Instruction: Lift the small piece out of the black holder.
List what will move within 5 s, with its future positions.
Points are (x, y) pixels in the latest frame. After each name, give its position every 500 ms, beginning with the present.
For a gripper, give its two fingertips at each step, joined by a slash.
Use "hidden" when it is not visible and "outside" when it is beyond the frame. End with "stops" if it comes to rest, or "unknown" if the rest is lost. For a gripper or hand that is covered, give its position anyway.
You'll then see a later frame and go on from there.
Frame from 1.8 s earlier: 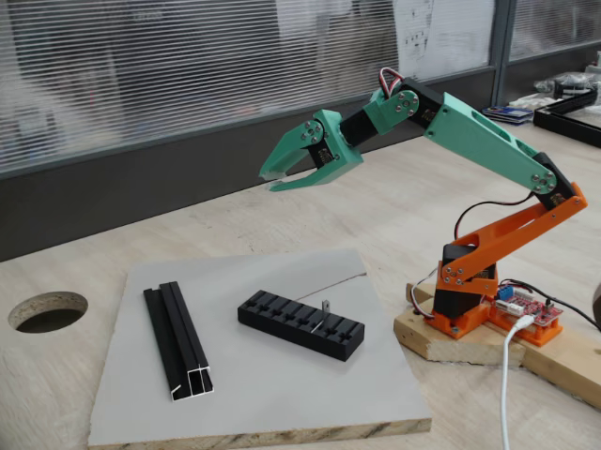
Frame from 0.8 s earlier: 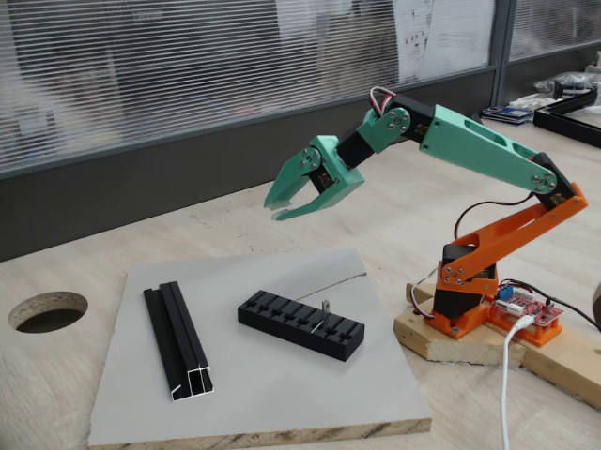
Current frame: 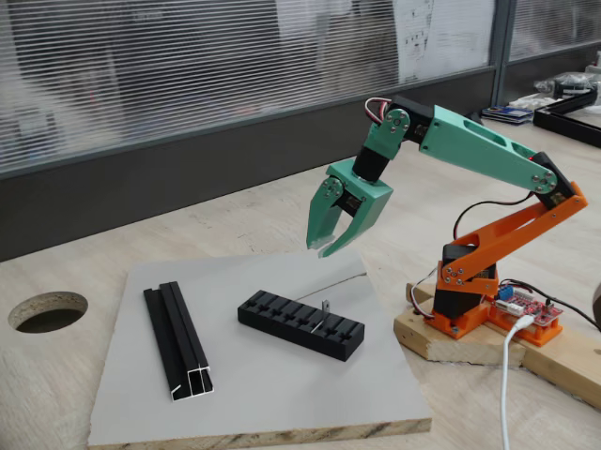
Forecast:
gripper: (323, 257)/(315, 251) (322, 264)/(314, 259) (335, 283)/(326, 279) (335, 287)/(322, 281) (341, 294)/(293, 273) (347, 300)/(297, 281) (355, 314)/(304, 302) (342, 314)/(294, 296) (342, 314)/(294, 296) (345, 320)/(297, 304) (346, 317)/(299, 303)

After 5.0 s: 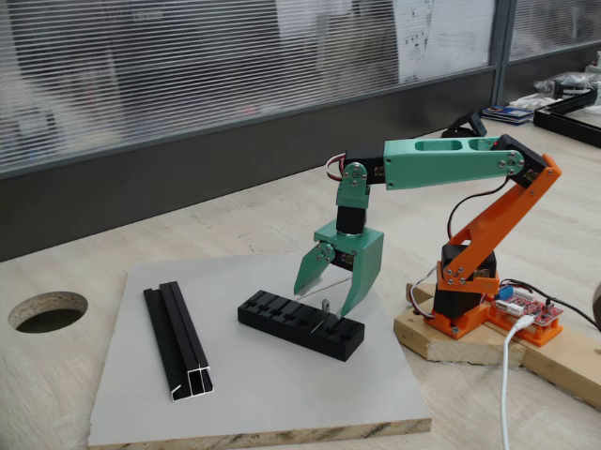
gripper: (346, 317)/(299, 303) (347, 315)/(300, 300) (341, 311)/(295, 295) (340, 310)/(293, 293) (342, 314)/(296, 299) (342, 320)/(292, 307) (342, 315)/(296, 300) (342, 314)/(297, 300) (342, 316)/(318, 308) (342, 316)/(319, 308) (341, 314)/(340, 313)

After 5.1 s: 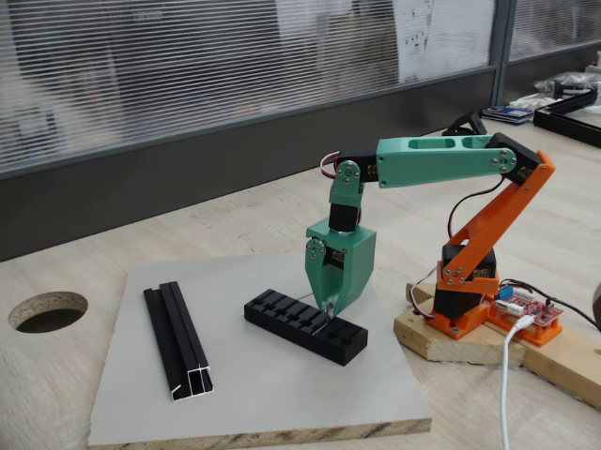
small metal bracket: (326, 320) (327, 320) (316, 310) (287, 275) (271, 242) (258, 210) (246, 178) (243, 172) stops
gripper: (341, 314)/(340, 313) (342, 313)/(340, 313) (326, 301)/(325, 300) (297, 269)/(296, 268) (277, 237)/(276, 236) (261, 199)/(261, 198) (255, 173)/(254, 171) stops

